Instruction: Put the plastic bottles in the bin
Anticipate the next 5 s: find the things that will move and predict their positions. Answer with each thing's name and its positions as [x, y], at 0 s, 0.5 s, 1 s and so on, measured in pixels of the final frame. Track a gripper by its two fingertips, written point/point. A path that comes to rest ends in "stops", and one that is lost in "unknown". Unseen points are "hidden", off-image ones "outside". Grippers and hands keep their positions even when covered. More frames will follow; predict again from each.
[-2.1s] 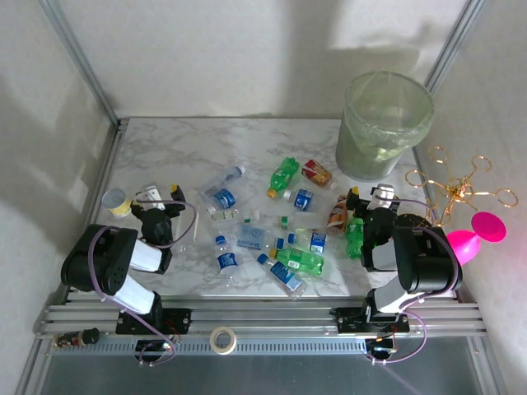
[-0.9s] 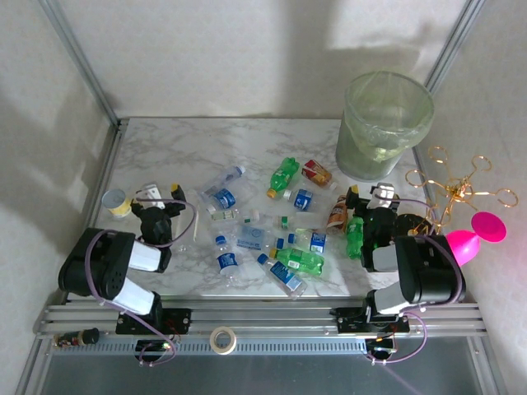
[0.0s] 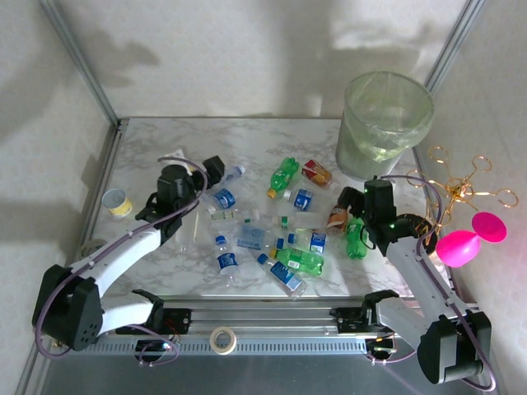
green bottle with yellow cap: [357, 235] [357, 235] [357, 235] [358, 234] [347, 218] [322, 159] [353, 89] [375, 98] hidden hidden hidden
left gripper: [179, 170]/[215, 165] [221, 191]/[256, 196] [216, 195]/[250, 201] [210, 198]/[243, 205] [197, 197]/[230, 202] [178, 193]/[211, 194] [172, 198]/[205, 196] [171, 204]/[197, 199] [169, 206]/[196, 202] [167, 206]/[197, 206] [169, 214]/[200, 216]
right gripper: [348, 199]/[384, 207] [348, 220]/[379, 225] [346, 226]/[374, 231] [345, 230]/[369, 233] [338, 214]/[357, 218] [312, 159]/[333, 161] [342, 92]/[364, 97] [364, 95]/[385, 103] [336, 108]/[362, 112] [295, 124]/[328, 122] [272, 164]/[305, 158]

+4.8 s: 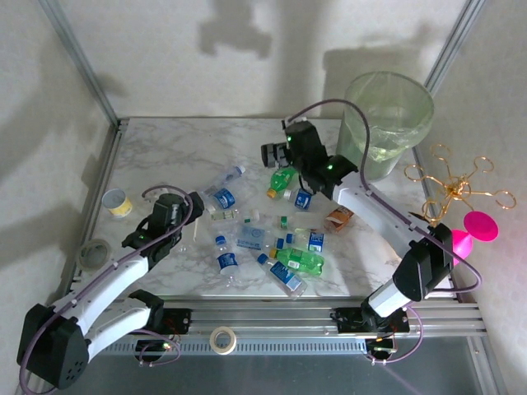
clear square bottle with white label: [188, 221] [188, 221] [188, 221] [185, 219] [179, 193] [221, 179] [244, 184] [257, 188] [276, 190] [335, 116] [390, 78]
left gripper: [168, 208]/[198, 210] [170, 222]/[202, 225] [174, 228]/[204, 233] [177, 230]/[197, 234] [173, 209]/[194, 207] [206, 202]/[231, 198] [228, 208]/[252, 209] [237, 211]/[262, 215] [240, 203]/[264, 211] [212, 193]/[237, 188] [198, 197]/[224, 193]
right gripper: [267, 156]/[301, 149] [279, 177]/[310, 170] [279, 184]/[309, 176] [275, 186]/[306, 177] [269, 184]/[297, 175] [251, 188]/[279, 178] [246, 186]/[268, 179] [248, 187]/[267, 182] [267, 186]/[286, 186] [323, 115]/[345, 118] [380, 74]/[400, 81]

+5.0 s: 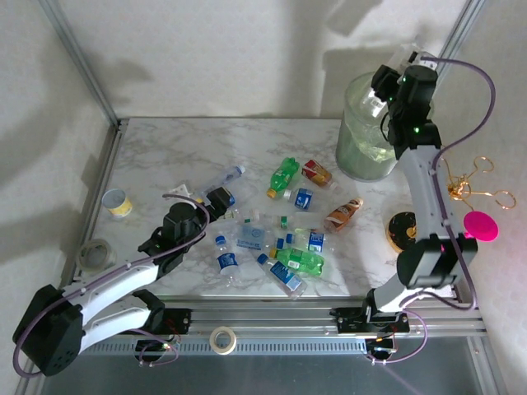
clear square bottle with white label: [390, 78] [385, 93] hidden hidden hidden hidden hidden hidden hidden hidden hidden
Pepsi bottle with blue cap: [227, 262] [227, 262] [227, 262] [227, 262] [227, 262] [227, 262] [223, 261] [217, 238] [211, 202] [233, 190] [247, 191]
left gripper: [198, 197]/[224, 193] [183, 202]/[211, 194] [184, 204]/[214, 201] [189, 211]/[221, 213] [204, 250]/[236, 251] [209, 272]/[240, 272] [211, 272]/[232, 272] [208, 251]/[228, 249] [201, 217]/[226, 211] [222, 203]/[247, 205] [235, 203]/[259, 208]
right gripper: [380, 74]/[400, 81] [372, 86]/[393, 94] [362, 82]/[391, 90] [329, 89]/[364, 91] [287, 158]/[318, 153] [272, 197]/[300, 187] [266, 198]/[293, 186] [260, 193]/[287, 182] [255, 184]/[281, 176] [244, 181]/[267, 171] [243, 184]/[262, 173]

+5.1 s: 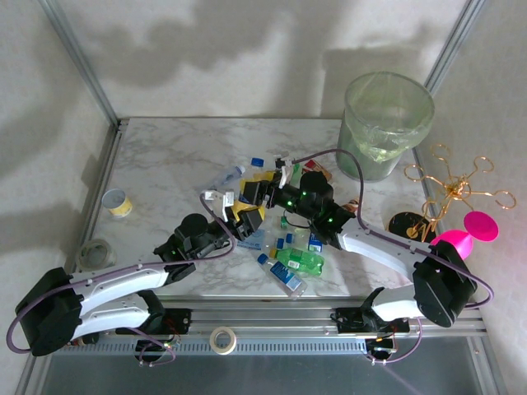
Pepsi bottle with blue cap: [249, 192] [271, 176] [283, 167] hidden hidden hidden hidden hidden hidden hidden hidden
left gripper: [236, 203]/[261, 208] [229, 198]/[254, 203] [219, 196]/[244, 199] [204, 198]/[228, 195] [193, 200]/[217, 193] [197, 197]/[224, 193] [203, 190]/[235, 191] [210, 189]/[242, 190] [212, 190]/[245, 192] [211, 192]/[244, 195] [212, 194]/[245, 196]
right gripper: [244, 184]/[262, 174] [264, 167]/[283, 161] [291, 143]/[312, 141] [334, 107]/[357, 108] [364, 92]/[394, 98] [364, 90]/[406, 101] [348, 103]/[393, 112] [309, 149]/[349, 151] [293, 189]/[327, 183] [293, 230]/[320, 215] [292, 248]/[316, 230]

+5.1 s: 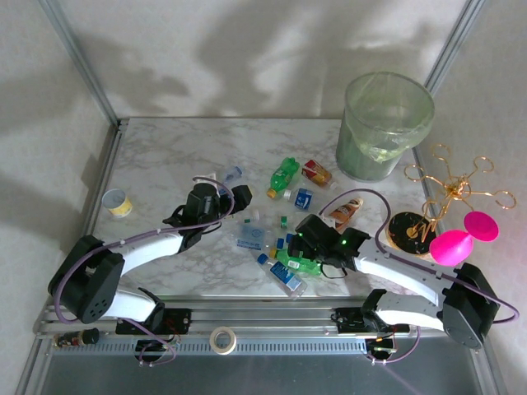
water bottle with blue label and cap: [283, 276] [283, 276] [283, 276] [276, 278] [266, 259] [292, 182] [342, 115] [385, 78] hidden hidden hidden
left gripper: [212, 194]/[245, 197] [202, 196]/[234, 198] [192, 197]/[224, 198] [185, 197]/[217, 196] [175, 196]/[207, 194] [175, 197]/[207, 195] [174, 200]/[206, 198] [168, 203]/[200, 201] [169, 198]/[201, 196] [171, 187]/[204, 185] [186, 169]/[216, 173]
right gripper: [291, 249]/[315, 230] [270, 270]/[287, 248] [266, 282]/[282, 261] [266, 281]/[282, 268] [258, 263]/[274, 253] [282, 186]/[302, 182] [330, 117]/[351, 120] [371, 80]/[391, 88] [361, 89]/[389, 95] [345, 94]/[383, 98] [312, 138]/[351, 137]

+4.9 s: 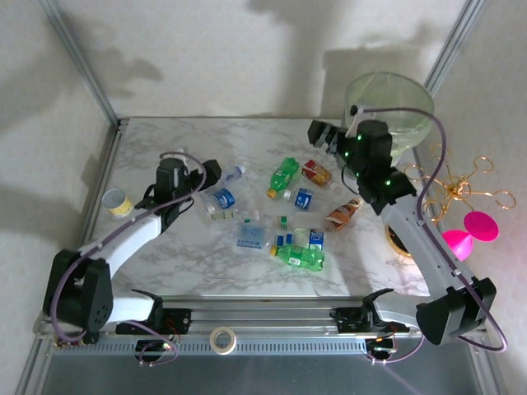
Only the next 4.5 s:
unlabelled bluish clear bottle: [221, 181] [221, 181] [221, 181] [222, 178] [223, 169] [224, 166] [226, 175] [223, 176] [221, 177] [217, 174]
left gripper: [181, 170]/[214, 170] [207, 165]/[226, 184] [212, 169]/[226, 188] [216, 168]/[227, 188] [222, 160]/[228, 178] [226, 153]/[231, 168] [231, 150]/[240, 167] [225, 160]/[236, 179] [217, 169]/[230, 188] [217, 170]/[225, 183]
right gripper: [314, 129]/[354, 128] [306, 174]/[340, 171] [308, 183]/[339, 178] [313, 182]/[344, 179] [316, 181]/[348, 178] [314, 179]/[346, 177] [313, 179]/[345, 177] [313, 179]/[345, 177] [310, 181]/[343, 177] [305, 184]/[336, 178]

